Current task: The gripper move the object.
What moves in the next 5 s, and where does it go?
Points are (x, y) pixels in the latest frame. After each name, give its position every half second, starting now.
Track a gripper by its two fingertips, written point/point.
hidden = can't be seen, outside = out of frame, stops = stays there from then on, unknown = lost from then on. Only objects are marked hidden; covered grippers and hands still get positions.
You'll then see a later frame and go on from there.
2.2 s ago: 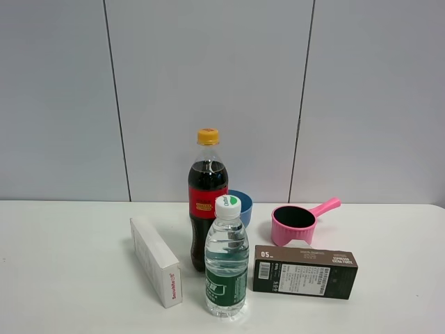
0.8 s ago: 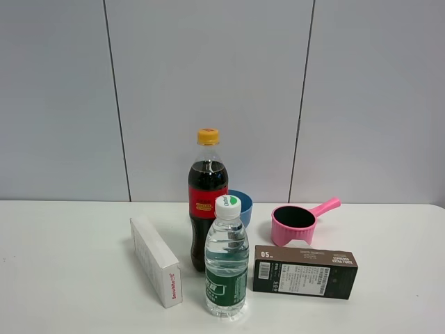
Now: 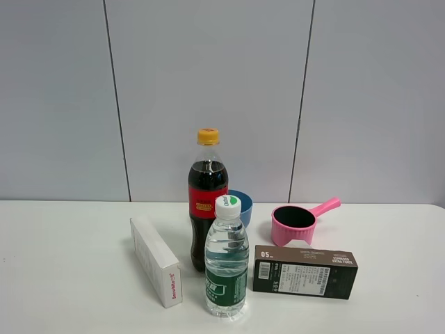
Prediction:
black robot gripper: outside outside outside (417, 65)/(444, 82) (400, 124)/(444, 142) (372, 133)/(430, 152) (343, 143)/(415, 161) (325, 184)/(398, 206) (321, 177)/(388, 197) (312, 194)/(375, 208) (307, 209)/(365, 222)

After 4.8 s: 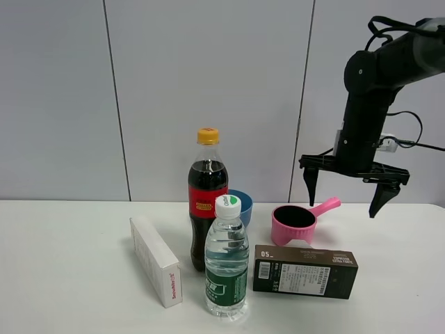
pink toy saucepan: (300, 223) (300, 223) (300, 223) (300, 223) (300, 223) (302, 203) (310, 146) (318, 89) (196, 61) (70, 71) (56, 191)
black robot gripper: (311, 207)/(371, 218) (298, 215)/(353, 230) (293, 222)/(346, 238) (297, 225)/(339, 240) (304, 227)/(328, 237) (313, 207)/(325, 212) (326, 146)/(337, 152) (338, 86)/(349, 91) (225, 63)/(238, 68) (103, 78)/(119, 79) (77, 189)/(93, 182)

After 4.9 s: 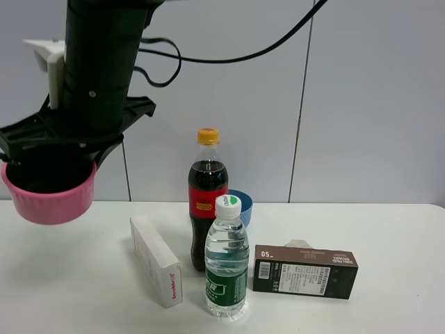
pink toy saucepan: (52, 183) (73, 232) (83, 258) (83, 263) (86, 269) (83, 268) (79, 261) stops
black robot gripper: (75, 182)/(91, 174) (87, 230)/(101, 221) (94, 255)/(108, 244) (94, 260)/(108, 249) (94, 264)/(109, 251) (96, 266)/(116, 250) (97, 254)/(120, 237) (98, 212)/(128, 198) (83, 135)/(137, 118) outside outside

